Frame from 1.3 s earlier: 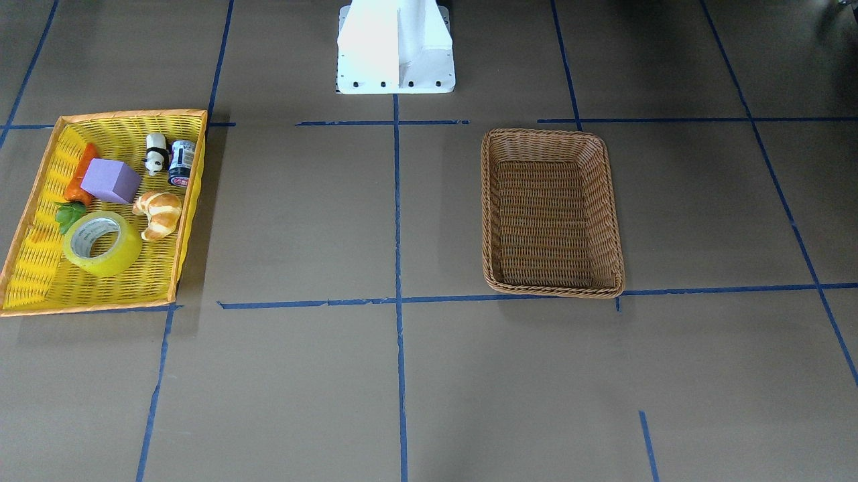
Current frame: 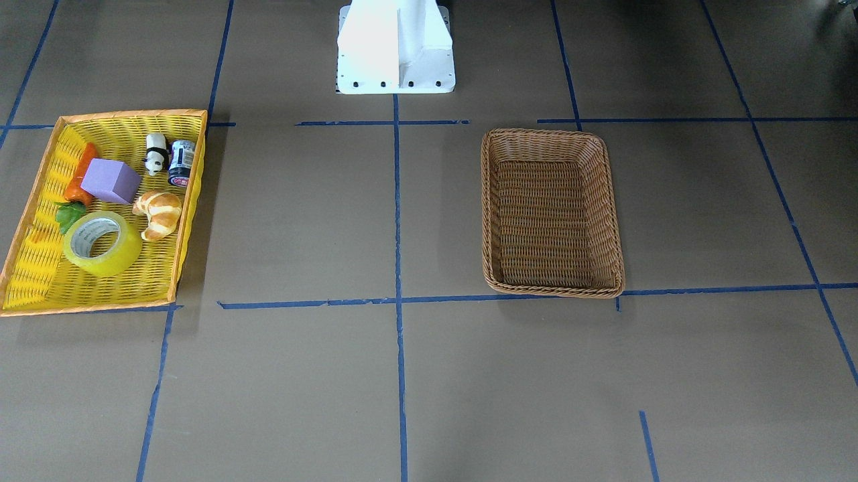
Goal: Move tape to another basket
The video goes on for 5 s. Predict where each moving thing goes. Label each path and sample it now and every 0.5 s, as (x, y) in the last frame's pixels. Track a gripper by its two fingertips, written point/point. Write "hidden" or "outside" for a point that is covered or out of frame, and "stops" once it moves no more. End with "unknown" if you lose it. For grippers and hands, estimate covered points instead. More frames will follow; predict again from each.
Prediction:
robot's right gripper: outside outside outside outside outside (46, 223)/outside (85, 228)/(33, 232) (96, 231)/(45, 234) (98, 236)/(49, 239) (99, 243)/(52, 245) (90, 246)/(72, 247)

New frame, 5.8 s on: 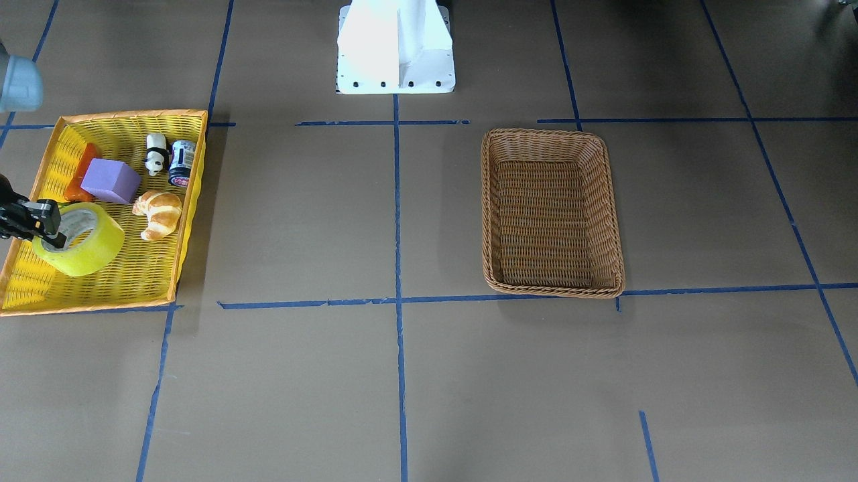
yellow tape roll: (79, 238) (143, 219) (207, 199) (248, 157) (288, 115) (319, 75) (350, 36) (375, 5) (382, 5) (389, 5) (395, 5)
robot's left gripper: outside outside (830, 166)/(787, 154) (703, 163)/(669, 153) (584, 144)/(561, 133) (528, 102)/(520, 82) (499, 51)/(500, 21) (464, 22)/outside outside outside outside
robot's right gripper: (64, 244)/(53, 245) (95, 232)/(85, 233) (193, 201)/(184, 201) (247, 151)/(240, 152) (281, 124)/(275, 126) (322, 88)/(319, 94) (355, 37)/(353, 43) (378, 5)/(377, 12) (383, 3)/(382, 10) (390, 11)/(389, 18) (399, 6)/(398, 12)

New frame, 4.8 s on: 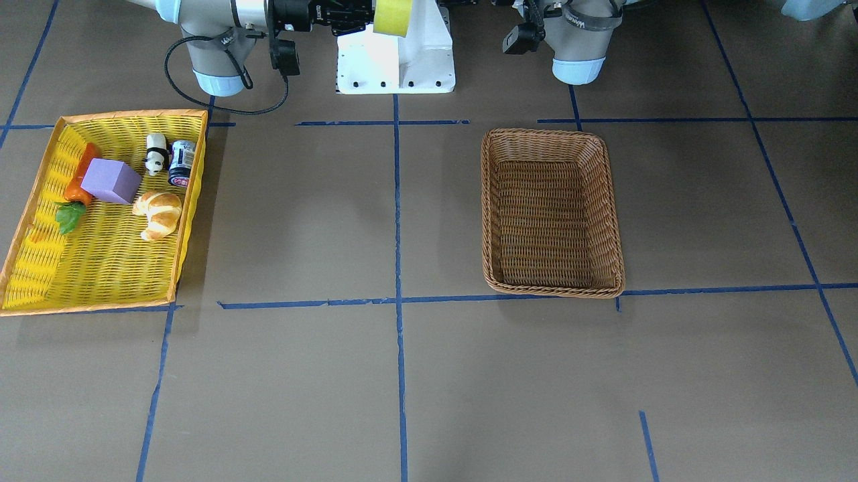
yellow tape roll: (393, 5) (398, 4) (402, 3) (405, 3) (405, 3) (406, 3) (413, 4) (432, 9) (458, 27) (496, 68) (519, 108)
robot's left gripper: outside outside outside outside outside outside outside outside (445, 17)/(445, 11) (481, 68)/(478, 65) (499, 109)/(494, 107)
robot's right gripper: (394, 9)/(393, 15) (403, 5)/(402, 10) (405, 3)/(404, 9) (407, 1)/(406, 7) (407, 2)/(405, 7) (408, 6)/(407, 13) outside/(400, 22) outside/(398, 23) outside/(394, 29) (377, 62)/(364, 92) (315, 153)/(283, 172)

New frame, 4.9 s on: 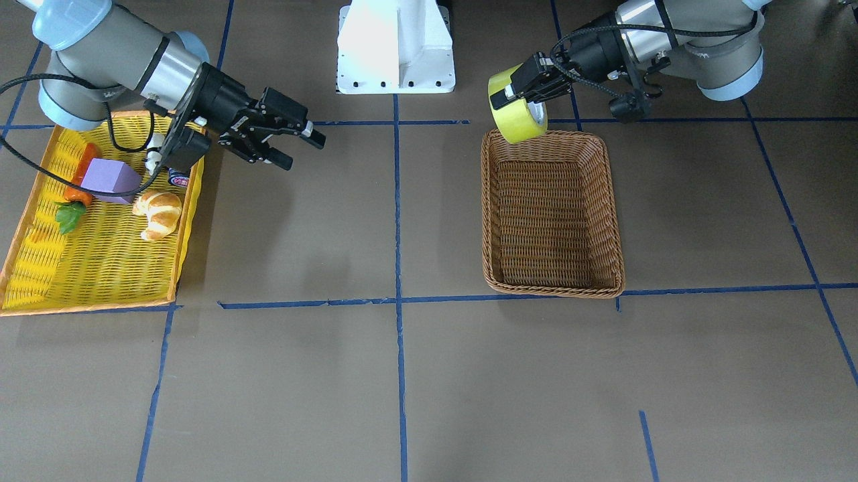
yellow tape roll: (517, 104) (533, 137) (546, 163) (550, 175) (554, 187) (552, 192) (549, 194) stops
robot's left gripper: (498, 106)/(493, 104) (510, 134)/(503, 132) (527, 165)/(518, 163) (535, 189)/(526, 188) (537, 193)/(527, 193) (538, 194)/(517, 192) (561, 184)/(516, 181) (614, 170)/(563, 164) (701, 177)/(648, 168) (838, 200)/(784, 192) outside
robot's right gripper: (322, 144)/(292, 164) (255, 211)/(211, 224) (180, 246)/(124, 261) (84, 248)/(19, 264) outside outside outside outside outside stops

